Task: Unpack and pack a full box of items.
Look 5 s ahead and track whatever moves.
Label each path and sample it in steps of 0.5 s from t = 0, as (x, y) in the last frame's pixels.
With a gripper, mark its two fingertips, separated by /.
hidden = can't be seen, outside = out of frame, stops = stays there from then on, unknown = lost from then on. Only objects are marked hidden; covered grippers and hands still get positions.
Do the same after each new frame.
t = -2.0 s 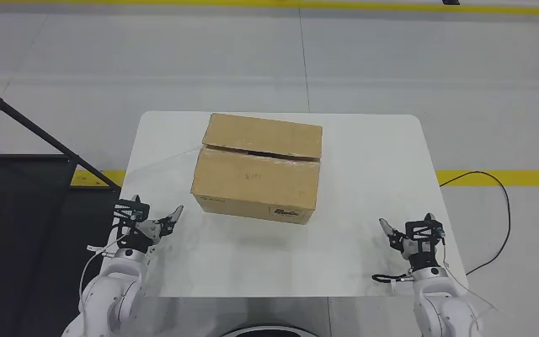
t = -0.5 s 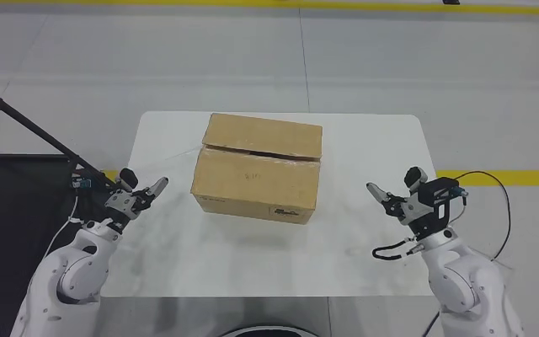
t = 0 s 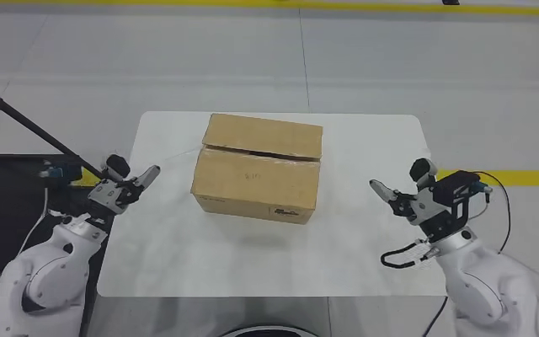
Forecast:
robot's left gripper: (117, 158)/(159, 169) (111, 151)/(133, 150) (122, 156)/(141, 155) (163, 183)/(180, 181) (189, 186)/(203, 184) (199, 189)/(209, 189) (175, 179)/(177, 172) (171, 181)/(172, 172) (168, 171)/(160, 161) (188, 186)/(173, 185) (201, 221)/(201, 228)
robot's right gripper: (368, 184)/(419, 160) (357, 193)/(389, 168) (356, 190)/(387, 166) (348, 170)/(369, 153) (347, 176)/(358, 162) (339, 176)/(342, 164) (328, 163)/(333, 158) (332, 154)/(325, 152) (353, 183)/(326, 167) (333, 252)/(310, 218) (308, 265)/(298, 233)

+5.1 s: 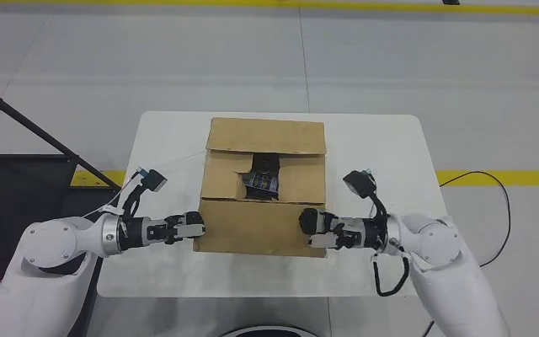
robot's left gripper: (201, 222)/(202, 230) (201, 222)/(202, 230) (204, 222)/(207, 231) (204, 219)/(208, 229) (206, 221)/(212, 231) (219, 227)/(224, 242) (221, 227)/(227, 241) (214, 228)/(218, 242) (215, 233)/(217, 248) (217, 234)/(217, 249) (200, 211)/(195, 226)
robot's right gripper: (311, 243)/(300, 218) (316, 222)/(305, 201) (308, 170)/(299, 175) (309, 148)/(306, 159) (297, 124)/(304, 131) (295, 114)/(301, 120) (292, 113)/(299, 119) (282, 99)/(295, 105) (284, 89)/(304, 100) (285, 89)/(305, 102) (271, 85)/(279, 104)

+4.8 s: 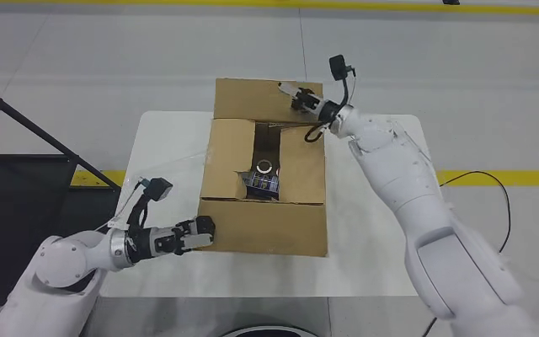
robot's left gripper: (213, 225)/(210, 240) (183, 202)/(176, 213) (175, 203)/(166, 214) (174, 207)/(164, 220) (149, 208)/(136, 220) (112, 216)/(94, 228) (108, 220)/(88, 234) (108, 219)/(86, 233) (113, 199)/(90, 219) (173, 176)/(162, 188) (237, 165)/(246, 170)
robot's right gripper: (279, 83)/(296, 98) (259, 108)/(268, 132) (242, 129)/(253, 154) (236, 111)/(239, 138) (205, 111)/(213, 135) (175, 127)/(194, 142) (167, 142)/(191, 154) (168, 139)/(191, 151) (192, 118)/(203, 127) (252, 95)/(247, 101) (313, 126)/(302, 121)

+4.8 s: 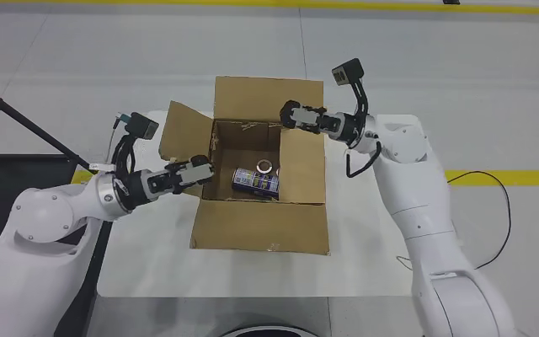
robot's left gripper: (210, 166)/(210, 170) (265, 168)/(284, 173) (262, 169)/(284, 171) (271, 170)/(298, 169) (276, 172)/(303, 167) (285, 170)/(311, 163) (304, 154)/(332, 149) (333, 153)/(370, 152) (342, 166)/(383, 168) (344, 170)/(386, 171) (328, 128)/(367, 121)
robot's right gripper: (292, 113)/(281, 111) (332, 127)/(322, 126) (326, 131)/(319, 128) (363, 142)/(353, 137) (368, 146)/(358, 142) (369, 147)/(358, 143) (387, 147)/(375, 140) (414, 160)/(404, 151) (439, 168)/(430, 163) (439, 168)/(430, 163) (414, 162)/(419, 148)

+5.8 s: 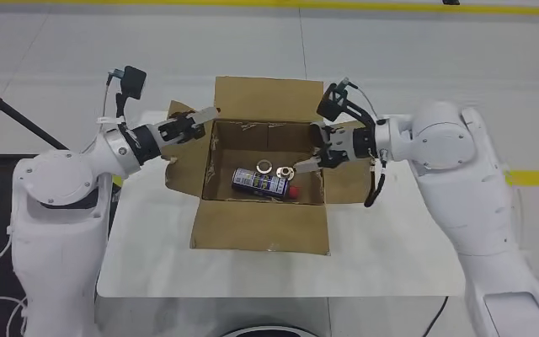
blue spray can with red cap: (264, 185) (264, 185) (264, 185) (264, 185) (264, 185) (264, 184) (258, 162) (267, 140) (313, 138) (325, 139) (390, 150)
robot's left gripper: (199, 122)/(219, 109) (186, 139)/(199, 128) (155, 138)/(163, 117) (117, 142)/(111, 116) (120, 145)/(113, 119) (119, 144)/(112, 119) (125, 143)/(119, 118) (131, 139)/(123, 113) stops
robot's right gripper: (295, 171)/(311, 132) (279, 171)/(296, 132) (251, 192)/(270, 148) (246, 198)/(264, 156) (251, 200)/(266, 165) (260, 195)/(268, 175) (250, 173)/(260, 153) (256, 143)/(269, 123) (303, 147)/(324, 128) (308, 137)/(330, 120) (392, 138)/(414, 141)

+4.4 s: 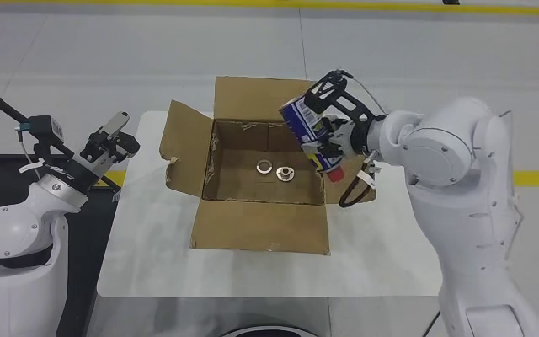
blue spray can with red cap: (312, 137) (377, 148) (399, 162) (391, 180) (387, 190) (383, 192) stops
robot's right gripper: (302, 146)/(323, 127) (384, 127)/(408, 128) (386, 173)/(406, 178) (381, 181)/(400, 186) (376, 185)/(396, 190) (371, 187)/(399, 194) (369, 187)/(402, 195) (370, 184)/(405, 191) (380, 155)/(425, 161) (333, 110)/(377, 99) (269, 138)/(305, 118)

